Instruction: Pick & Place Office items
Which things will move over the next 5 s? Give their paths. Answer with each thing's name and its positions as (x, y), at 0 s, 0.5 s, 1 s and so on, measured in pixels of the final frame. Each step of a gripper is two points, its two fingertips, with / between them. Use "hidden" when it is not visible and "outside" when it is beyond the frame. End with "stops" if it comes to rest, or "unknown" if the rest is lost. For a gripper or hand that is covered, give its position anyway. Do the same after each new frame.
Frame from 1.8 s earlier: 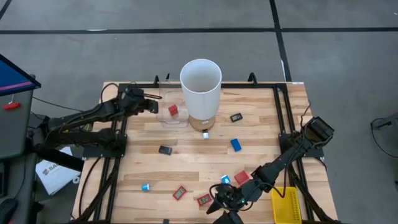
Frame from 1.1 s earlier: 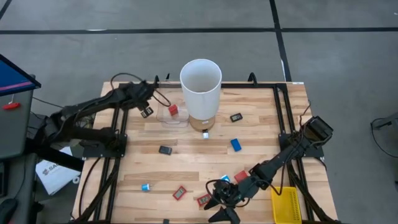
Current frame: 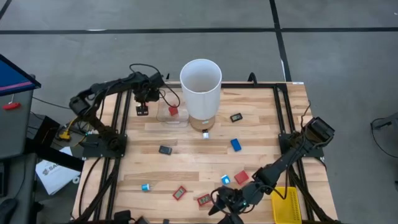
robot's left gripper: (140, 98)/(141, 109) (140, 98)/(142, 108) (144, 101)/(145, 111) (145, 102)/(147, 111) (144, 104)/(145, 109) (142, 104)/(146, 109) (138, 101)/(149, 107) (136, 106)/(145, 110) (138, 107)/(146, 110) (138, 108)/(145, 111) (139, 110)/(146, 113)
robot's right gripper: outside/(209, 216) outside/(209, 216) outside/(209, 216) outside/(209, 216) outside/(209, 216) outside/(208, 214) outside/(208, 215) outside/(210, 218) outside/(211, 218) outside/(214, 223) outside/(214, 223)

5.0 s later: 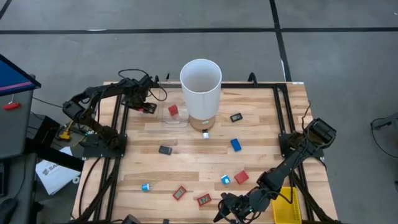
robot's left gripper: (139, 110)/(146, 113) (142, 110)/(150, 112) (143, 111)/(150, 113) (145, 111)/(149, 112) (144, 108)/(148, 109) (149, 102)/(153, 103) (164, 99)/(167, 100) (172, 94)/(176, 96) stops
robot's right gripper: outside/(214, 223) outside/(214, 223) outside outside outside outside/(214, 223) outside/(216, 221) outside/(218, 220) outside/(222, 218) stops

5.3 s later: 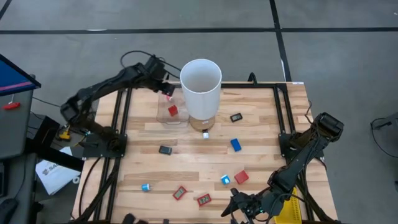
light blue stamp: (146, 187) (146, 187) (146, 187) hidden hidden hidden hidden hidden hidden hidden (186, 144)
robot's left gripper: (165, 88)/(170, 90) (152, 107)/(156, 112) (144, 140)/(145, 147) (142, 167)/(143, 176) (145, 178)/(146, 192) (144, 181)/(146, 194) (146, 183)/(147, 192) (147, 184)/(148, 190) (157, 185)/(157, 191) (180, 165)/(180, 171) (183, 130)/(185, 134)
robot's right gripper: outside/(222, 217) outside/(221, 216) outside/(221, 215) outside/(223, 214) outside/(225, 211) outside/(225, 210) stops

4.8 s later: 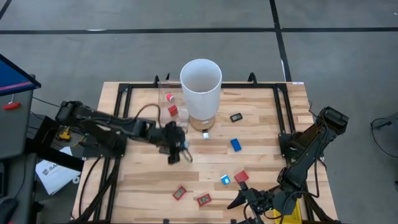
robot's left gripper: (186, 142)/(187, 147) (175, 118)/(178, 122) (166, 99)/(169, 102) (168, 89)/(172, 90) (176, 87)/(179, 87) (177, 92)/(180, 93) (177, 94)/(180, 95) (175, 95)/(178, 95) (174, 95)/(177, 95) (177, 96)/(181, 96) (178, 97)/(182, 98)

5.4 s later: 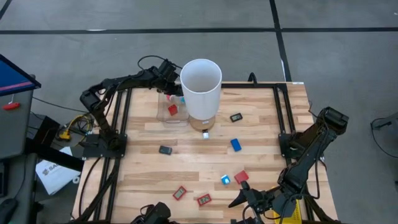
robot's left gripper: (179, 94)/(185, 95) (175, 91)/(180, 92) (162, 99)/(166, 101) (169, 128)/(169, 133) (171, 152)/(169, 160) (176, 151)/(175, 159) (174, 154)/(172, 163) stops
robot's right gripper: outside/(229, 208) outside/(229, 208) outside/(228, 208) (232, 218)/(229, 202) (225, 191)/(228, 179) (214, 169)/(220, 159) (204, 158)/(213, 152) (202, 146)/(213, 142) (201, 141)/(212, 137) (201, 137)/(212, 135) (201, 136)/(212, 134)

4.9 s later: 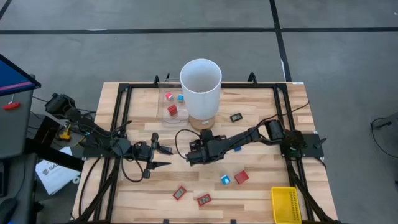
black and white stamp: hidden hidden hidden hidden hidden hidden (200, 181) (197, 180) (193, 179) stops
robot's left gripper: (173, 155)/(172, 164) (173, 155)/(172, 164) (173, 155)/(172, 164) (173, 157)/(171, 166) (172, 158)/(170, 166) (174, 163)/(172, 172) (191, 169)/(188, 182) (196, 175)/(192, 188) (196, 174)/(193, 187) (196, 176)/(193, 186) (195, 177)/(194, 184)
robot's right gripper: (201, 137)/(212, 135) (201, 135)/(212, 133) (203, 135)/(210, 134) (205, 138)/(209, 137) (209, 161)/(213, 159) (202, 181)/(206, 177) (200, 185)/(203, 182) (198, 184)/(201, 180) (192, 180)/(195, 176) stops

